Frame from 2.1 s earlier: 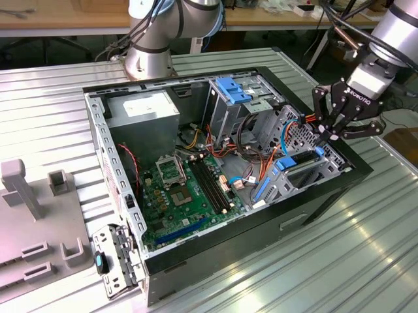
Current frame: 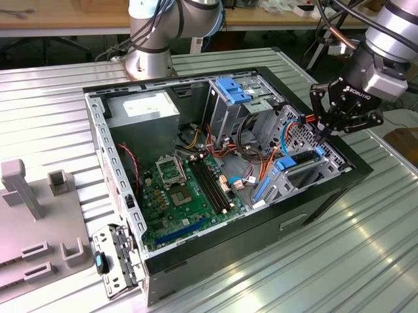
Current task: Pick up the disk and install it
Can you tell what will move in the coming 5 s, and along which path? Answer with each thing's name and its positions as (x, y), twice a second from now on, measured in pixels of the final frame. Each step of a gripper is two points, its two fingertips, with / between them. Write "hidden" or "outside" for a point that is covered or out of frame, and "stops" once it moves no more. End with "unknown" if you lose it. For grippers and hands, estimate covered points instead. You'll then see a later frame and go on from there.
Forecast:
gripper: (321, 136)/(321, 136) (321, 136)/(321, 136) (321, 135)/(321, 135) (317, 130)/(317, 130) (317, 130)/(317, 130) (315, 127)/(315, 127) (312, 124)/(313, 124) (308, 119)/(308, 119) (304, 114)/(304, 114) (301, 111)/(301, 111) (300, 109)/(301, 109)

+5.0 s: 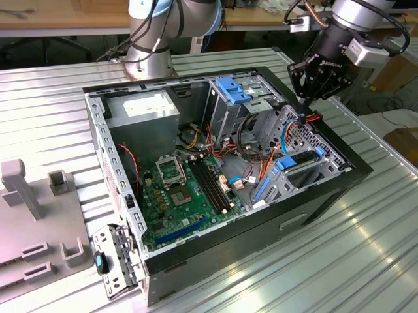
gripper: (300, 109)/(301, 109) (303, 108)/(303, 108) (305, 108)/(305, 108) (305, 107)/(306, 107) (307, 105)/(308, 105) (309, 104)/(310, 104) (309, 104)/(315, 103) (310, 106)/(319, 104) (312, 110)/(321, 108) stops

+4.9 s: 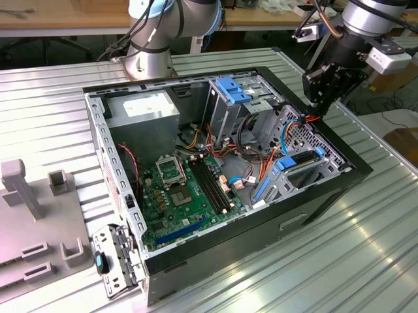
gripper: (312, 111)/(321, 109) (312, 111)/(321, 109) (313, 112)/(322, 110) (315, 113)/(324, 111) (318, 113)/(321, 113) (320, 109)/(323, 109) (320, 110)/(323, 109) (318, 110)/(321, 110) stops

